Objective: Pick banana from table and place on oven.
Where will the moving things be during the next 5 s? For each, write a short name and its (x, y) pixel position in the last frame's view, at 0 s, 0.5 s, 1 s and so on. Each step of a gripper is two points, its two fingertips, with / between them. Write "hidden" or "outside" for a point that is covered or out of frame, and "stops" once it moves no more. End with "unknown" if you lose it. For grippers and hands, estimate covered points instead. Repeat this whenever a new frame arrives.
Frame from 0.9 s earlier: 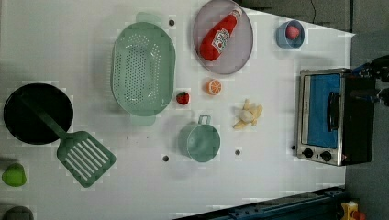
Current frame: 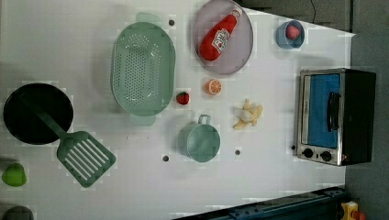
peeled plush banana: (248, 115) (248, 115) (248, 115) (248, 115) (249, 114) (252, 108) (267, 103) (327, 101) (363, 103) (380, 110) (378, 114)
black robot gripper: outside (292, 120)/(307, 143) (272, 114)/(287, 135) (253, 108)/(266, 128) (245, 115)/(254, 128) (245, 115)/(251, 123) (259, 112)/(265, 120) (315, 112)/(323, 121) (354, 114)/(361, 124) (373, 120)/(381, 130) (371, 123)/(379, 131)

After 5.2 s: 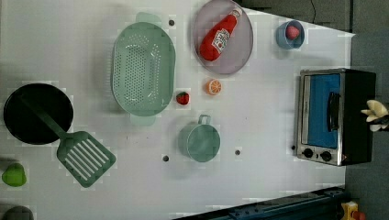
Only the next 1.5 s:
peeled plush banana: (376, 114) (365, 119) (360, 119) (360, 119)
black robot gripper: (370, 122)/(377, 130) (362, 113)/(371, 128) (378, 109)/(387, 134) (378, 108)/(387, 134)

